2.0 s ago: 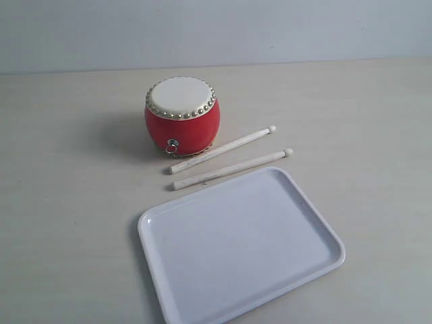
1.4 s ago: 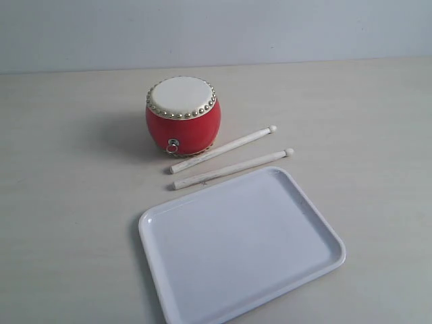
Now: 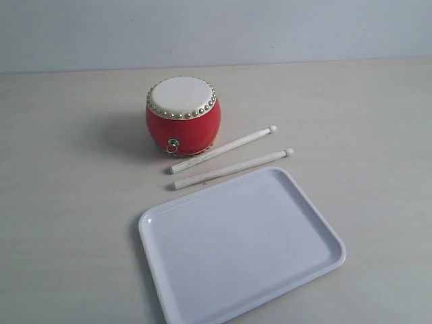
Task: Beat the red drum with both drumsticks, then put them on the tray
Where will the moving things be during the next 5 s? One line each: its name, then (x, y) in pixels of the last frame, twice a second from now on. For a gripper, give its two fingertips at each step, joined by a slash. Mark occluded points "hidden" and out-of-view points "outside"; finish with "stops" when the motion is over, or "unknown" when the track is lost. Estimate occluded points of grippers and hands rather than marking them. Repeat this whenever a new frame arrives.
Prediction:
robot's left gripper: outside outside outside outside outside outside (64, 57)/(64, 57) (164, 134)/(164, 135) (166, 132)/(166, 132) (105, 76)/(105, 77) (32, 160)/(32, 160)

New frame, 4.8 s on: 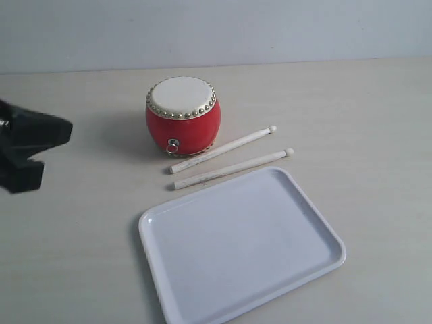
robot's left gripper: (73, 130)/(73, 130) outside outside outside outside stops
robot's right gripper: outside outside (366, 17)/(366, 17) (272, 104)/(272, 104) (256, 142)/(251, 125) (254, 147)/(249, 130) (256, 142)/(249, 126) (256, 142)/(249, 126) (255, 142)/(247, 122) (258, 146)/(250, 125) (260, 147)/(252, 126)

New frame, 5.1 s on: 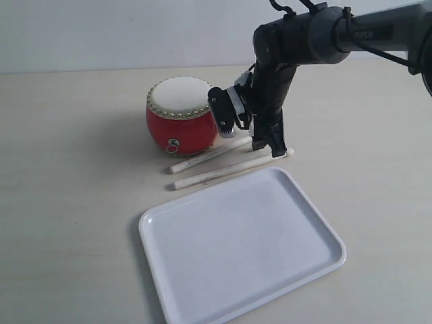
wooden drumstick: (223, 150) (223, 150) (224, 150) (224, 144) (225, 124) (239, 115) (229, 127) (194, 156) (164, 181) (167, 179) (171, 177)
robot's left gripper: outside outside outside outside outside outside outside outside/(13, 252) (7, 202)/(17, 254) (64, 171)/(79, 216) (72, 155)/(86, 200)
robot's right gripper: (259, 150)/(251, 129) (258, 153)/(249, 133) (257, 150)/(253, 141) (260, 147)/(257, 139) (264, 124)/(261, 115) (282, 112)/(280, 103) (277, 141)/(273, 129) (215, 163)/(207, 150) (219, 162)/(212, 149) (220, 161)/(213, 148) (227, 162)/(221, 149)

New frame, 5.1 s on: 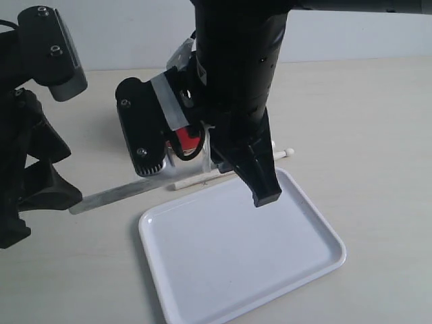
wooden drumstick: (172, 177) (168, 176) (164, 174) (163, 174) (163, 173) (167, 173) (170, 173) (169, 174) (169, 175) (165, 176) (160, 173)
robot's left gripper: (63, 154)/(76, 200) (41, 122)/(42, 177) (85, 136)/(71, 188) (80, 129)/(64, 179) (83, 138)/(68, 180) (87, 135)/(70, 179) (96, 139)/(79, 181) (98, 140)/(81, 183) (100, 139)/(84, 182) (103, 155)/(85, 195) (98, 160)/(87, 185)
robot's right gripper: (228, 167)/(222, 153) (218, 180)/(217, 167) (209, 192)/(210, 180) (208, 193)/(210, 180) (208, 193)/(210, 181) (208, 193)/(210, 181) (216, 191)/(217, 179) (214, 194)/(216, 182) (212, 195)/(215, 183) (204, 195)/(207, 184) (202, 194)/(206, 183)

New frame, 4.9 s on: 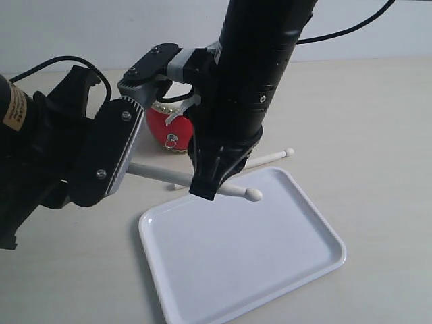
wooden drumstick: (162, 175) (153, 168) (145, 167) (139, 168) (137, 169) (135, 169) (115, 159) (73, 134) (47, 119) hidden hidden
robot's left gripper: (102, 156)/(85, 193) (98, 148)/(82, 192) (80, 124)/(66, 169) (74, 110)/(65, 156) (77, 129)/(67, 174) (69, 150)/(65, 164) (58, 158)/(55, 172) (18, 159)/(22, 171) (12, 177)/(23, 182) outside outside
robot's right gripper: (203, 194)/(207, 183) (198, 191)/(202, 181) (181, 186)/(186, 176) (183, 190)/(188, 179) (178, 190)/(183, 179) (177, 192)/(182, 180) (189, 189)/(204, 158) (238, 63)/(264, 30) (256, 69)/(292, 58) (184, 126)/(205, 148) (195, 151)/(212, 173)

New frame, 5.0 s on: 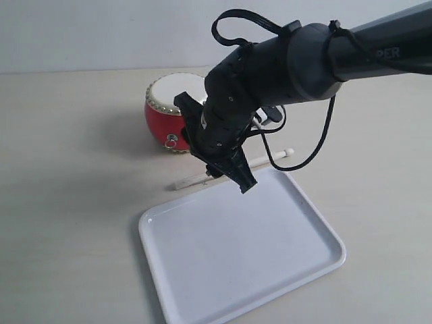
wooden drumstick: hidden hidden hidden hidden hidden hidden hidden hidden (5, 73) (45, 111) (80, 135)
wooden drumstick: (233, 169) (233, 169) (233, 169) (233, 168) (233, 167) (229, 163) (227, 145) (232, 114) (255, 89) (255, 94) (236, 104)
robot's left gripper: outside outside outside outside outside outside outside/(4, 144) outside/(4, 144) (4, 145)/(16, 151) (46, 176)/(55, 181) (69, 182)/(78, 185)
robot's right gripper: (195, 151)/(212, 173) (199, 159)/(214, 180) (198, 163)/(212, 184) (200, 167)/(211, 182) (200, 169)/(210, 184) (203, 171)/(208, 180) (204, 155)/(210, 163) (212, 125)/(221, 131) (256, 107)/(268, 105) (285, 118)/(296, 111) (257, 133)/(266, 127)

